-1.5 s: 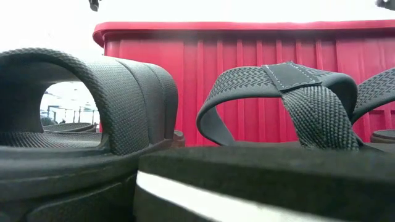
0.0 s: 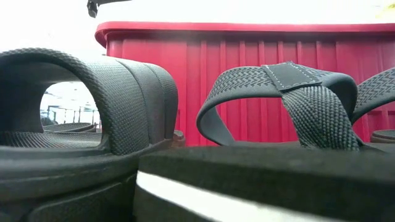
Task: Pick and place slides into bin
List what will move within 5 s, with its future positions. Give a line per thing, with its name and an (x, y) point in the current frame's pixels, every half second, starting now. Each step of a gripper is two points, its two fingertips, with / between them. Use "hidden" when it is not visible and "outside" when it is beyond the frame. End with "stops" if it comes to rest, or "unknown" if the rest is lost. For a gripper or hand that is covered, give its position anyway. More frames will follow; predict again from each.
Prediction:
black slide sandal: (388, 134) (388, 134) (388, 134) (393, 134) hidden hidden hidden hidden (346, 1) (304, 11) hidden
left gripper: (94, 17)/(131, 0) (95, 17)/(120, 0) (95, 17)/(120, 0) (95, 17)/(120, 0) (95, 18)/(120, 0) (95, 18)/(120, 0) (95, 18)/(119, 0) (96, 20)/(115, 0) (97, 18)/(114, 0) (97, 18)/(115, 0) (96, 19)/(120, 0)

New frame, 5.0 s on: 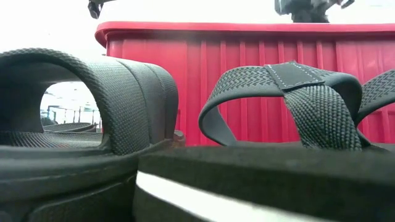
left gripper: (96, 19)/(120, 0) (95, 19)/(124, 1) (95, 20)/(128, 1) (94, 20)/(130, 1) (94, 20)/(130, 1) (95, 20)/(130, 1) (95, 20)/(129, 1) (96, 20)/(125, 0) stops
right gripper: (299, 40)/(321, 40) (295, 49)/(318, 50) (292, 58)/(316, 61) (290, 62)/(315, 65) (292, 62)/(316, 65) (293, 62)/(317, 65) (293, 61)/(318, 64) (295, 57)/(319, 58) (296, 52)/(321, 52) (293, 53)/(318, 53) (290, 54)/(315, 55)

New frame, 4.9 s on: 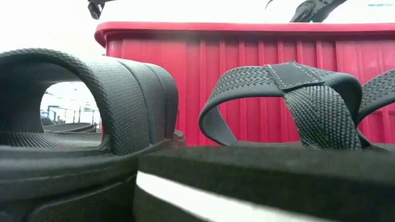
right gripper: (290, 54)/(315, 54) (293, 55)/(318, 58) (296, 61)/(321, 64) (294, 56)/(318, 58) (290, 50)/(315, 50) (289, 54)/(314, 55) (291, 58)/(316, 61) (293, 59)/(317, 62) (294, 59)/(319, 62) (297, 44)/(318, 45) outside

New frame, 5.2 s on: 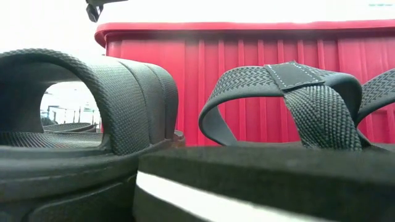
left gripper: (94, 22)/(128, 0) (93, 24)/(129, 2) (93, 24)/(129, 3) (94, 24)/(128, 4) stops

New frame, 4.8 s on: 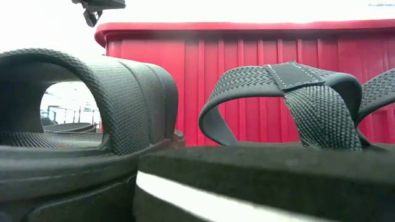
black slide sandal: hidden hidden hidden (282, 7) (279, 15) hidden hidden hidden hidden hidden hidden
left gripper: (92, 27)/(125, 6) (92, 26)/(126, 6) (93, 25)/(126, 5) (93, 25)/(126, 6) (89, 27)/(127, 10) (88, 28)/(127, 11) (89, 27)/(127, 12) (88, 28)/(126, 14) stops
right gripper: outside outside outside outside (278, 18)/(295, 12) (276, 33)/(298, 31) (270, 50)/(334, 48) (275, 56)/(385, 50) (278, 59)/(383, 52) stops

